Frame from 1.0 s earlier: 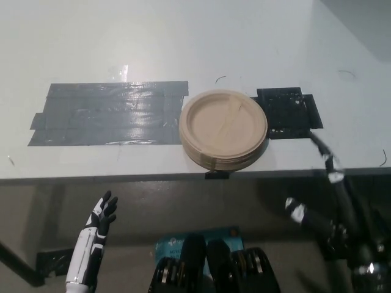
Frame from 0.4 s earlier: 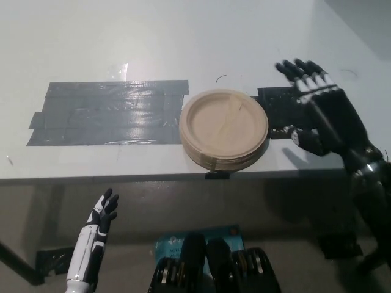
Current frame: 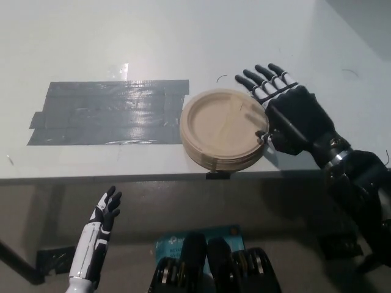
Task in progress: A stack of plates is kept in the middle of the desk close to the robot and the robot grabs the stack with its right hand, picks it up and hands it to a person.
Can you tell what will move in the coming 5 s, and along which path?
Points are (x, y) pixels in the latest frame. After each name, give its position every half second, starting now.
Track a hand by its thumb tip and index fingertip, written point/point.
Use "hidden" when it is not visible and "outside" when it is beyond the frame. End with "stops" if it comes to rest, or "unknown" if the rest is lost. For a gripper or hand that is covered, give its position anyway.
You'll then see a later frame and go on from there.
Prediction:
stack of beige plates: (224, 130) (224, 130) (224, 130) (224, 130) (224, 130) (222, 130) (216, 121) (211, 109) (213, 101) (216, 87) (218, 89)
left robot hand: (119, 211)/(114, 187) (119, 208)/(114, 184) (120, 208)/(115, 183) (120, 205)/(115, 181) (120, 203)/(115, 179) (120, 203)/(115, 179) (121, 200)/(115, 176) (122, 197)/(116, 173) stops
right robot hand: (257, 133)/(236, 77) (265, 138)/(241, 84) (271, 136)/(249, 83) (267, 153)/(241, 100) (258, 162)/(231, 110) (251, 161)/(226, 112) (241, 154)/(222, 115) (228, 143)/(219, 116) (225, 137)/(221, 109) (221, 123)/(221, 94) (220, 122)/(220, 92)
human hand: outside outside outside outside outside outside outside outside outside (235, 48)/(216, 52) (222, 60)/(203, 65)

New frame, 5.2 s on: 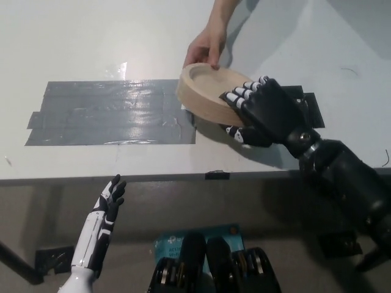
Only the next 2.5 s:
stack of beige plates: (219, 95) (214, 58) (243, 35) hidden hidden hidden
left robot hand: (123, 200)/(119, 175) (123, 201)/(119, 176) (123, 201)/(119, 176) (123, 202)/(119, 177) (123, 204)/(119, 180) (123, 214)/(119, 189)
right robot hand: (219, 125)/(220, 96) (214, 88)/(216, 59) (221, 102)/(210, 46) (227, 136)/(223, 66) (243, 200)/(257, 121) (247, 275)/(280, 194)
human hand: (214, 67)/(194, 74) (211, 38)/(193, 37) (228, 20)/(210, 20) outside outside outside

